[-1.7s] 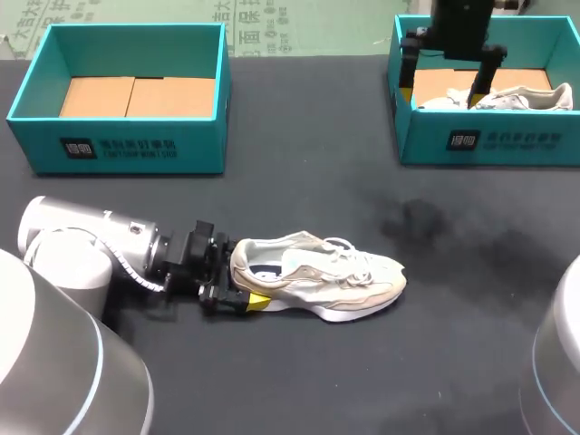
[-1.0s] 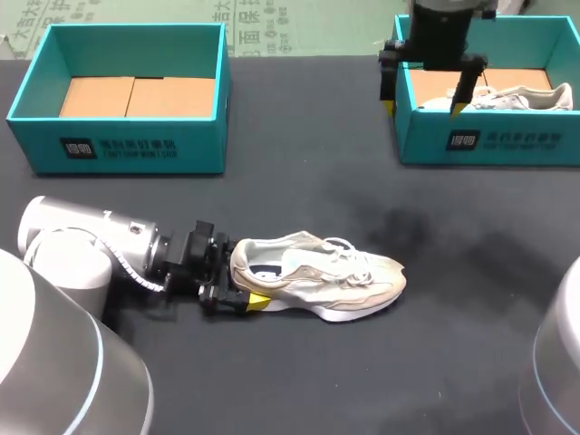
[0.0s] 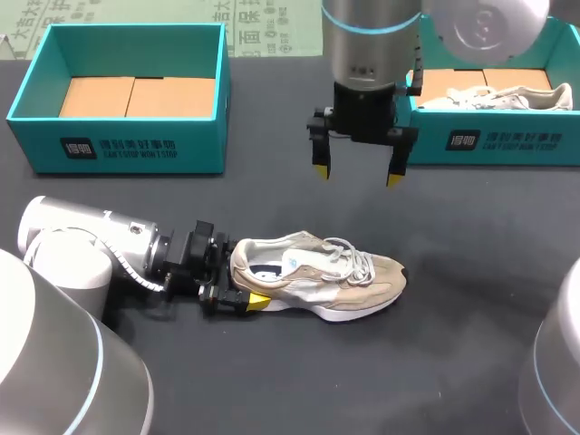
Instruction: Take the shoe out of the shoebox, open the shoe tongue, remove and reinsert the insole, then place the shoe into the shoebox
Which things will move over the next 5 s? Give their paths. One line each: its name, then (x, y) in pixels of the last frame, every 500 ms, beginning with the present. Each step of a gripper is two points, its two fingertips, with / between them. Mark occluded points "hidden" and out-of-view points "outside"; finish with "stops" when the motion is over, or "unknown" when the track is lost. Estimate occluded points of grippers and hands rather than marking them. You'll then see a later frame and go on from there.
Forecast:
robot's right gripper: (329, 176)/(386, 183) (301, 212)/(356, 215) (280, 242)/(335, 241) (266, 261)/(318, 255) (269, 268)/(309, 259) (281, 267)/(309, 259) (276, 270)/(310, 261) (292, 268)/(313, 261) (302, 255)/(323, 248) (299, 265)/(319, 260) (297, 266)/(321, 260)

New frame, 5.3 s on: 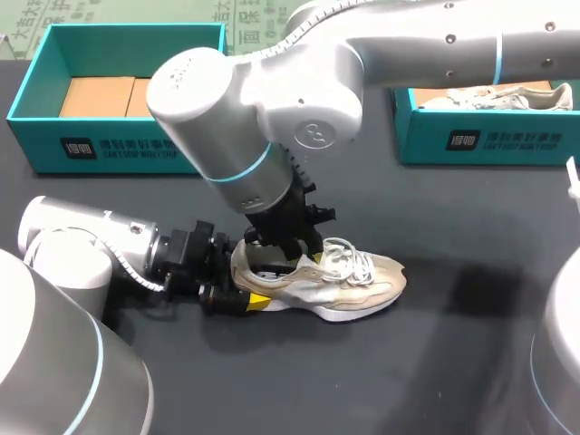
robot's right gripper: (307, 260)/(318, 257) (331, 252)/(334, 252) (362, 245)/(365, 246) (377, 248)/(380, 250) (386, 262)/(389, 263) (383, 266)/(396, 272) (397, 246)/(424, 258) (389, 205)/(418, 208) (358, 186)/(378, 178) (333, 198)/(335, 196) (314, 208)/(315, 206)

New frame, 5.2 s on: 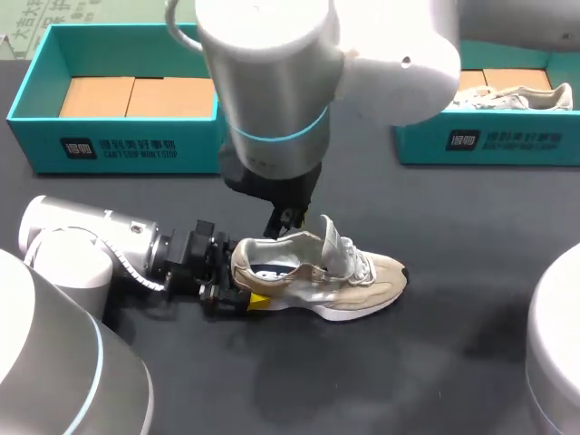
robot's right gripper: (296, 222)/(297, 220) (274, 224)/(275, 222) (269, 246)/(269, 245) (276, 259)/(276, 257) (286, 266)/(286, 264) (305, 277)/(305, 275) (308, 277)/(309, 267) (309, 286)/(311, 266) (304, 293)/(306, 276) (305, 293)/(306, 287) (306, 291)/(307, 285)

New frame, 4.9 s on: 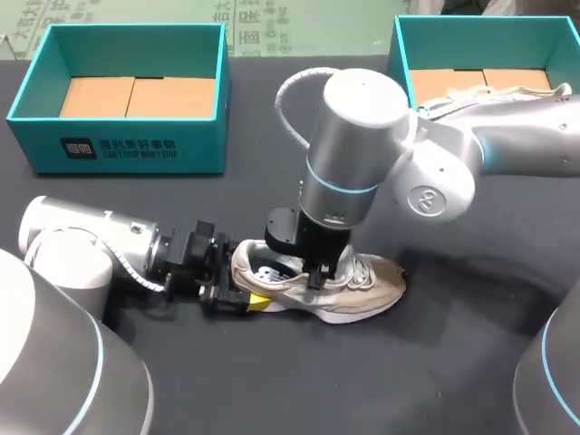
black insole with white logo: (314, 278) (315, 274) (313, 266) (300, 257) (284, 252) stops
robot's right gripper: (305, 292)/(306, 286) (313, 280)/(313, 277) (321, 260)/(321, 256) (293, 245)/(291, 241) (289, 247)/(285, 229) (293, 254)/(286, 207) (279, 247)/(273, 201) (275, 238)/(271, 203) (279, 227)/(280, 204) (278, 223)/(279, 206) (268, 230)/(268, 221)

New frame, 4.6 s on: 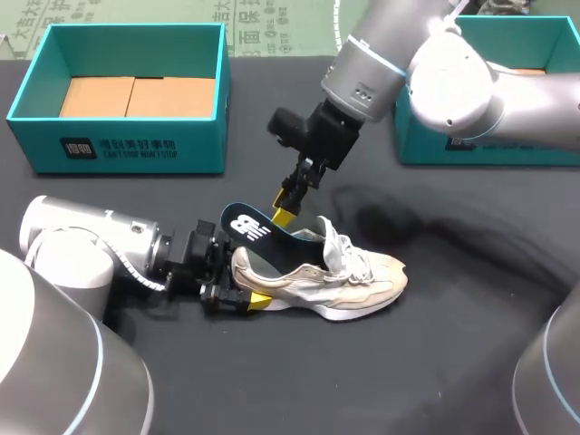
black insole with white logo: (284, 251) (284, 251) (281, 247) (275, 237) (268, 227) (255, 211) (242, 191) (249, 171) (268, 154) (309, 163) (350, 172)
robot's right gripper: (276, 223)/(278, 208) (267, 235)/(268, 227) (268, 251)/(269, 244) (271, 247)/(271, 243) (254, 226)/(254, 224) (246, 211)/(246, 209) (210, 164)/(210, 161) (228, 166)/(228, 163) (257, 119)/(257, 117) (290, 126)/(290, 124) (341, 134)/(341, 132)

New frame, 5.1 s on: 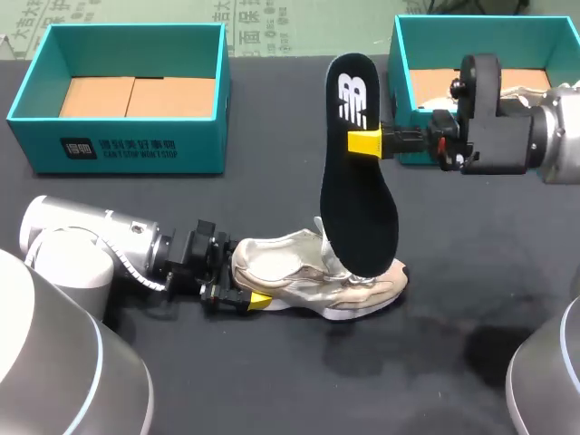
black insole with white logo: (358, 174) (380, 185) (402, 195) (408, 202) (410, 206) (412, 210) stops
robot's left gripper: (276, 261)/(272, 297) (276, 261)/(272, 297) (276, 261)/(272, 297) (276, 261)/(272, 297) (274, 258)/(270, 296) (262, 259)/(259, 299) (249, 255)/(246, 297) (245, 244)/(241, 286) (248, 240)/(245, 282) (253, 241)/(247, 282) (255, 243)/(249, 284)
robot's right gripper: (350, 138)/(351, 136) (386, 143)/(386, 141) (401, 162)/(400, 160) (399, 168)/(399, 166) (404, 174)/(403, 171) (407, 177)/(406, 174) stops

